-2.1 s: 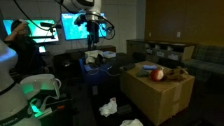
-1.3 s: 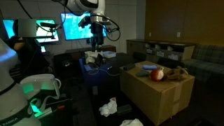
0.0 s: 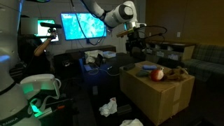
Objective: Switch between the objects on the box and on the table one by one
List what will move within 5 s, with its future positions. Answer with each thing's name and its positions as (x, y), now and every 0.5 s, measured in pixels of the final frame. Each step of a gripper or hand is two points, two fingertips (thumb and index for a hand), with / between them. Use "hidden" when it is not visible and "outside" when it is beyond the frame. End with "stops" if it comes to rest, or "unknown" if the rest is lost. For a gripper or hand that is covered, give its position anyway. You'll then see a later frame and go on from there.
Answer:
brown plush animal: (176, 74) (176, 74) (176, 74) (176, 74) (176, 74) (176, 75) (175, 73) (170, 65) (166, 48) (161, 43) (150, 54)
human hand on the left: (53, 33)/(56, 35) (57, 35)/(60, 36) (59, 39)/(62, 41) (60, 42)/(63, 44) (60, 44)/(64, 45) (59, 42)/(63, 44) (57, 39)/(61, 41) outside outside outside outside
human hand on the right: outside outside outside (54, 65)/(55, 69) (54, 65)/(56, 69) (54, 66)/(56, 69) (54, 67)/(56, 70) (55, 67)/(56, 71) (54, 68)/(56, 71) (51, 67)/(53, 71) (49, 67)/(51, 71)
gripper: (143, 55)/(133, 56) (160, 56)/(149, 58) (170, 63)/(159, 65) (175, 70)/(164, 71) (175, 76)/(165, 75) (174, 78)/(167, 77) (169, 75)/(168, 75) (168, 63)/(166, 63) (165, 43)/(163, 44) (158, 37)/(157, 38) (142, 47)/(142, 48)

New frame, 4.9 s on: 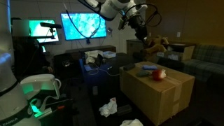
brown plush animal: (155, 47) (138, 75) (123, 115) hidden hidden hidden hidden hidden hidden hidden hidden
human hand on the left: outside outside outside outside (21, 60)/(24, 63) (22, 58)/(24, 61) (25, 59)/(29, 61) (29, 61)/(32, 64) (31, 65)/(35, 67) (31, 67)/(34, 69) (31, 70)/(34, 72)
human hand on the right: (50, 67)/(52, 70) (47, 68)/(49, 71) (45, 68)/(47, 71) (44, 68)/(46, 71) (43, 68)/(45, 71) (43, 68)/(46, 71) (44, 67)/(46, 70) (44, 66)/(46, 70) (44, 66)/(47, 69) outside outside
gripper: (148, 44)/(147, 44) (128, 66)/(128, 66) (108, 109)/(109, 108) outside outside outside outside/(126, 125) (122, 120)/(119, 111) (121, 122)/(118, 113) outside/(124, 117) outside/(129, 121)

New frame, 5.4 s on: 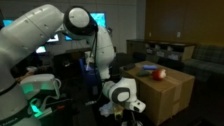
white towel: (132, 125) (133, 125) (132, 119) (132, 99) (140, 70) (150, 62) (157, 61) (163, 63) (166, 68) (168, 71) (167, 71)
human hand on the left: (30, 71)/(34, 73) (27, 60)/(30, 62) (24, 48)/(28, 50) (32, 35)/(36, 36) (47, 32)/(51, 34) (57, 35)/(60, 36) (61, 36)/(65, 38) (64, 38)/(67, 40) (59, 38)/(62, 40) (54, 38)/(57, 40) (52, 41)/(55, 43)
gripper: outside outside (132, 122)/(130, 119) (131, 99)/(129, 97) (138, 68)/(137, 68) (150, 59)/(148, 59) (156, 61)/(154, 61) (163, 62)/(160, 62) (168, 64)/(164, 64) (169, 63)/(161, 65) (167, 70)/(157, 70)

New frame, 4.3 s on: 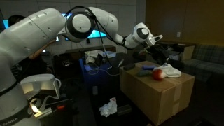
red plush radish with green leaves: (154, 74) (154, 75) (154, 75) (152, 75) (150, 75) (149, 75) (151, 76) (152, 76) (146, 76) (140, 77) (133, 80)
human hand on the left: (55, 37)/(58, 39) (53, 40)/(56, 42) (51, 43)/(54, 45) (49, 42)/(52, 44) (47, 42)/(51, 43) (46, 41)/(49, 43) (46, 42)/(50, 44) (47, 43)/(50, 45) (39, 43)/(42, 45) (30, 43)/(33, 44) (22, 43)/(26, 45)
gripper: (170, 63)/(162, 64) (168, 67)/(159, 67) (167, 76)/(157, 75) (166, 79)/(155, 77) (160, 76)/(148, 74) (156, 75)/(144, 73) (156, 79)/(144, 77) (160, 79)/(150, 77) (159, 80)/(155, 79) (148, 79)/(147, 79) (133, 82)/(131, 81)

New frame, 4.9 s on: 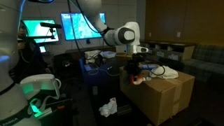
red plush radish with green leaves: (134, 77) (126, 94) (117, 111) (118, 119) (116, 123) stops
crumpled white plastic bag: (109, 108) (109, 108) (109, 108) (108, 107) (105, 106) stops
human hand on the left: (22, 42)/(26, 44) (25, 51)/(28, 52) (28, 59)/(31, 61) (28, 58)/(32, 60) (30, 55)/(33, 57) (32, 55)/(35, 57) (34, 58)/(37, 60) (35, 60)/(39, 62) (37, 62)/(40, 64) (38, 64)/(41, 66) (35, 60)/(39, 62)
gripper: (135, 81)/(134, 80) (118, 97)/(117, 96) (115, 114)/(114, 113) (119, 122)/(116, 116) (122, 120)/(117, 111) (113, 107)/(110, 100) (104, 100)/(102, 94) (102, 102)/(100, 95) (106, 105)/(103, 99) (107, 109)/(105, 103) (107, 109)/(105, 105)

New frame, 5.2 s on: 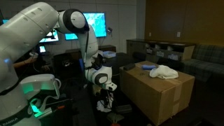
white towel: (164, 72) (164, 72) (164, 72) (164, 72) (164, 72) (168, 72) (170, 72) stops
crumpled white plastic bag: (106, 104) (115, 93) (124, 82) (135, 72) (146, 71) (153, 74) (156, 74) (155, 74) stops
human hand on the left: (34, 56)/(37, 59) (40, 50)/(43, 52) (45, 44)/(48, 46) (52, 39)/(55, 41) (56, 43)/(60, 45) (56, 45)/(59, 48) (54, 42)/(57, 45) (51, 38)/(54, 40) (51, 37)/(54, 39) (57, 37)/(60, 39) (63, 40)/(66, 42)
human hand on the right: (47, 65)/(50, 69) outside outside outside outside outside outside outside outside (53, 66)/(55, 70) (54, 67)/(56, 70)
gripper: (105, 107)/(104, 105) (102, 100)/(101, 99) (113, 88)/(113, 88) (136, 73)/(135, 73) (146, 72)/(146, 72) (154, 77)/(153, 77) (159, 79)/(158, 79) (158, 76)/(152, 76) (159, 68)/(149, 69) (156, 62)/(146, 63) (149, 61)/(141, 60)

